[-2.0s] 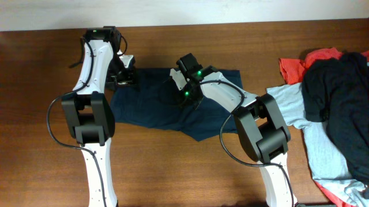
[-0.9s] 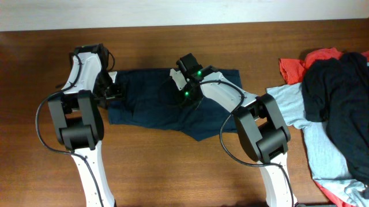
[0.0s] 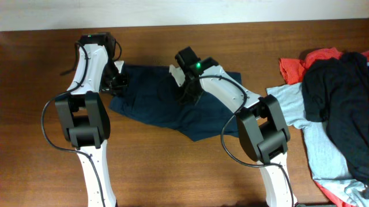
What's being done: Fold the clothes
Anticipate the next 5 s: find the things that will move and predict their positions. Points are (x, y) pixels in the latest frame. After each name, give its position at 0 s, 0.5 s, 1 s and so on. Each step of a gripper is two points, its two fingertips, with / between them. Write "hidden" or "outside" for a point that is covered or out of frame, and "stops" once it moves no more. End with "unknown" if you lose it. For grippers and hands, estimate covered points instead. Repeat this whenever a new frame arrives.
robot's left gripper: (121, 95)/(122, 95) (119, 91)/(120, 91) (123, 89)/(124, 89) (120, 81)/(122, 81) (122, 82)/(123, 82) (121, 80)/(122, 80) (126, 80)/(127, 80) (126, 81)/(128, 81) (126, 81)/(128, 81) (135, 82)/(136, 82) (135, 83)/(136, 83)
robot's right gripper: (177, 100)/(177, 100) (172, 111)/(172, 111) (164, 124)/(164, 124) (169, 98)/(169, 98) (167, 102)/(167, 102) (168, 90)/(168, 90) (170, 77)/(170, 77) (156, 93)/(156, 93) (168, 74)/(169, 74) (158, 73)/(158, 73) (155, 74)/(155, 74)

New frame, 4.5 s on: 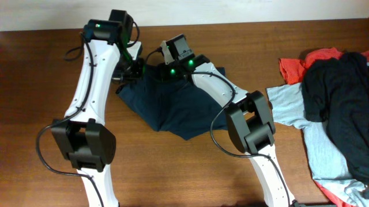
navy blue shorts: (176, 98) (178, 96) (181, 94) (178, 90) (177, 88) (175, 88) (175, 88) (172, 90) (169, 92) (176, 92) (186, 91)
robot's left gripper: (135, 82)/(136, 82) (135, 83)/(136, 83) (134, 79)/(135, 79) (134, 71)/(135, 71) (134, 71)/(135, 71) (133, 71)/(135, 71) (132, 71)/(133, 71) (132, 71)/(133, 71) (135, 72)/(136, 72) (140, 72)/(141, 72) (149, 71)/(150, 71)
robot's right gripper: (158, 73)/(158, 73) (155, 74)/(155, 74) (189, 63)/(190, 63) (176, 98)/(176, 98) (163, 118)/(163, 118) (162, 128)/(163, 128) (183, 87)/(183, 87) (161, 97)/(161, 97) (151, 103)/(152, 103) (177, 79)/(177, 79) (213, 84)/(213, 84)

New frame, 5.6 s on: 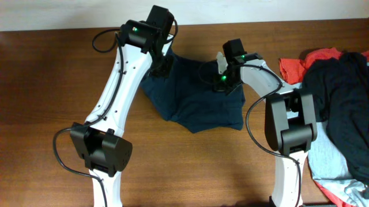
navy blue shorts: (197, 93) (187, 94) (168, 90) (164, 89) (171, 90) (178, 91) (181, 90) (182, 90) (182, 88) stops
robot's left gripper: (155, 71)/(157, 71) (144, 73)/(146, 73) (120, 68)/(121, 68) (122, 68)/(123, 68) (137, 69)/(139, 69) (154, 65)/(156, 66) (166, 68)/(167, 69) (174, 74)/(175, 75) (176, 71)/(193, 74) (170, 46)/(189, 50) (120, 54)/(145, 51)
robot's right gripper: (212, 88)/(212, 88) (177, 88)/(177, 88) (143, 91)/(143, 91) (186, 82)/(186, 82) (209, 83)/(209, 83) (209, 84)/(209, 84) (210, 84)/(210, 84) (210, 85)/(210, 85) (210, 84)/(210, 84) (231, 75)/(231, 75) (219, 64)/(225, 65)

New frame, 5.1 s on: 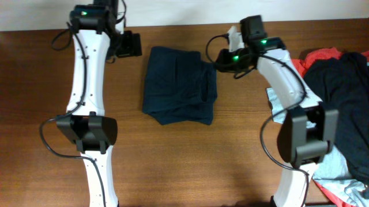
navy blue shorts: (180, 86) (180, 86) (180, 86) (180, 86) (180, 87) (182, 90) (184, 97) (188, 107) (190, 112) stops
robot's right gripper: (213, 66)/(219, 67) (194, 80)/(199, 80) (192, 78)/(203, 80) (195, 77)/(201, 79) (195, 78)/(195, 78) (201, 84)/(201, 84) (198, 99)/(199, 99) (201, 124)/(206, 124) (197, 100)/(210, 99) (220, 96)/(221, 96) (226, 113)/(226, 113)

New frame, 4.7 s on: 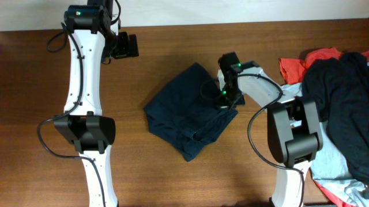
robot's right gripper: (221, 109)/(221, 109) (223, 99)/(223, 99) (195, 105)/(195, 105) (180, 142)/(180, 142) (183, 149)/(183, 149) (176, 117)/(176, 117) (165, 138)/(165, 138) (160, 132)/(160, 132) (191, 96)/(191, 96) (199, 103)/(202, 103) (196, 104)/(199, 103)

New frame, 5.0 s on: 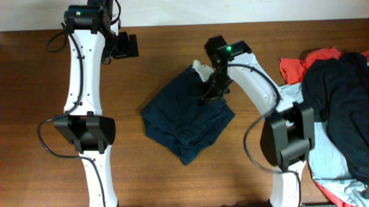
navy blue shorts: (187, 114) (187, 114) (189, 120) (190, 124) (190, 124) (185, 124) (181, 125) (176, 125) (167, 119) (158, 112) (150, 108)
robot's right gripper: (196, 104)/(199, 103) (182, 127)/(187, 124) (185, 135)/(190, 134) (193, 116)/(194, 115) (185, 139)/(185, 139) (180, 142)/(180, 142) (140, 114)/(141, 114) (180, 111)/(180, 111) (178, 136)/(178, 135) (154, 131)/(154, 131) (145, 78)/(148, 77)

